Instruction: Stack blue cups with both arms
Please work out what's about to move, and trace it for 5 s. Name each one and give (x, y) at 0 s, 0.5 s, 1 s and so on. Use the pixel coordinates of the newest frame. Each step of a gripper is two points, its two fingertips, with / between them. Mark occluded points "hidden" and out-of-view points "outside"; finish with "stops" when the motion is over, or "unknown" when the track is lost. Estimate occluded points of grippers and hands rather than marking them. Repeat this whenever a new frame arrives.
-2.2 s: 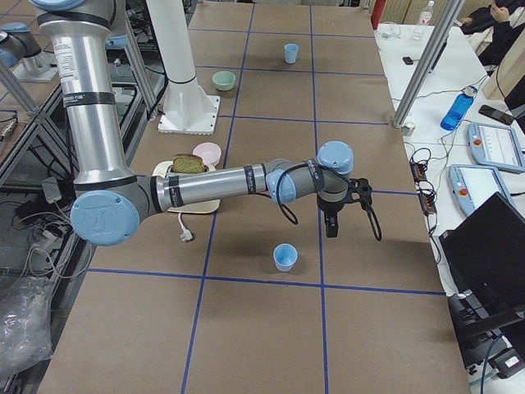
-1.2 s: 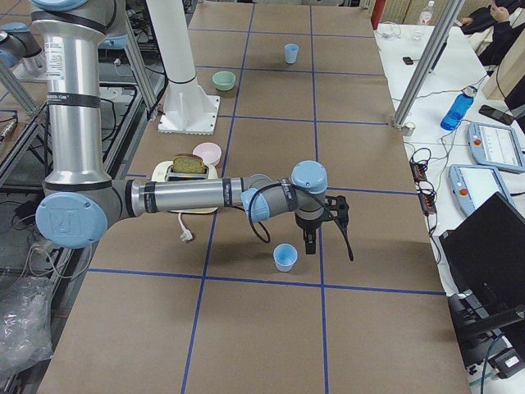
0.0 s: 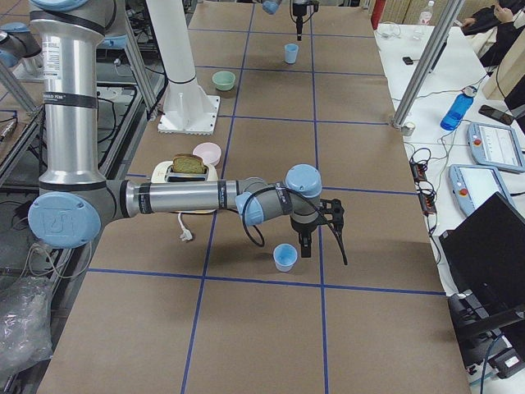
light blue cup: (291, 53) (291, 53) (291, 53) (292, 54) (294, 54) (296, 58) (298, 68) (300, 77) (298, 84) (295, 89) (292, 94)
robot's left gripper: (302, 38)/(301, 44) (299, 42)/(297, 48) (295, 45)/(293, 51) (294, 49)/(293, 53) (294, 52)/(294, 52) (301, 54)/(301, 54) (300, 66)/(300, 66) (299, 77)/(299, 78) (296, 83)/(296, 84) (291, 91)/(291, 91) (291, 91)/(291, 92)
robot's right gripper: (304, 228)/(306, 254) (307, 226)/(309, 251) (310, 225)/(312, 251) (311, 225)/(313, 250) (312, 225)/(314, 250) (309, 234)/(311, 260) (302, 242)/(302, 268) (292, 249)/(291, 275) (289, 249)/(288, 275) stops

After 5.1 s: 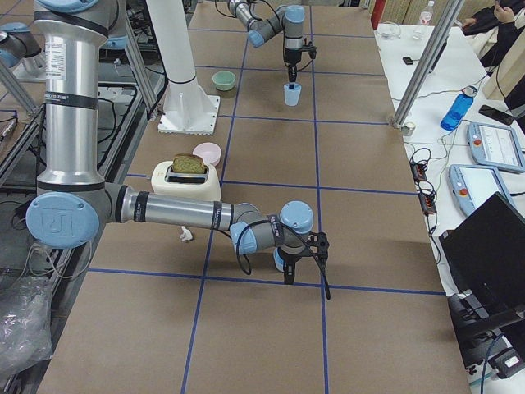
light blue cup: (292, 94) (290, 100) (287, 105) (285, 108) stops
light blue cup: (285, 257) (285, 257) (285, 257) (285, 256) (288, 255) (291, 253) (296, 248) (310, 228) (334, 173) (326, 126) (316, 95)
robot's left gripper: (290, 92)/(290, 92) (286, 98)/(286, 98) (284, 103)/(284, 103) (284, 105)/(284, 105) (283, 102)/(283, 108) (283, 92)/(283, 98) (293, 74)/(292, 79) (310, 49)/(307, 54) (317, 33)/(313, 39) (320, 22)/(315, 28) (318, 14)/(313, 20)
robot's right gripper: (287, 253)/(287, 279) (288, 255)/(288, 280) (288, 254)/(288, 280) (289, 253)/(289, 279) (290, 253)/(290, 277) (294, 255)/(293, 266) (297, 257)/(297, 257) (314, 238)/(314, 239) (338, 178)/(338, 178) (332, 121)/(332, 121) (314, 95)/(314, 96)

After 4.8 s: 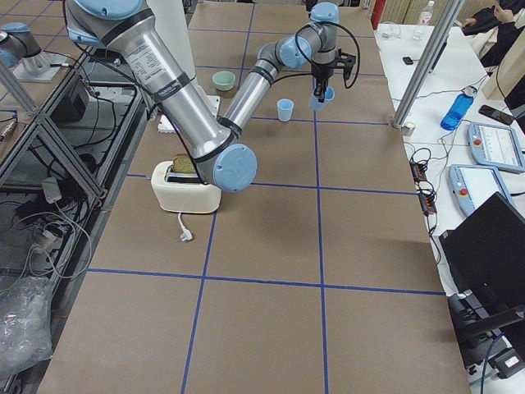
light blue cup: (322, 98) (309, 91) (301, 89) (297, 91) (295, 93) (294, 95) (292, 95) (290, 95) (288, 96) (287, 98) (286, 106)
robot's right gripper: (321, 102)/(321, 103) (307, 92)/(307, 92) (300, 90)/(300, 90) (297, 93)/(296, 93) (294, 94)/(294, 95) (294, 98)/(294, 98) (293, 98)/(293, 98) (291, 96)/(291, 97) (287, 99)/(287, 100) (288, 98)/(287, 99) (292, 93)/(291, 103)

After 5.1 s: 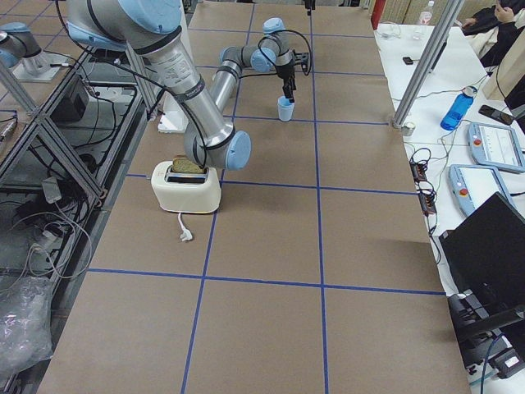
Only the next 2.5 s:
robot's right gripper: (294, 92)/(293, 103) (320, 94)/(321, 110) (340, 140)/(344, 160) (327, 198)/(330, 223) (318, 226)/(320, 253) (322, 239)/(326, 267)

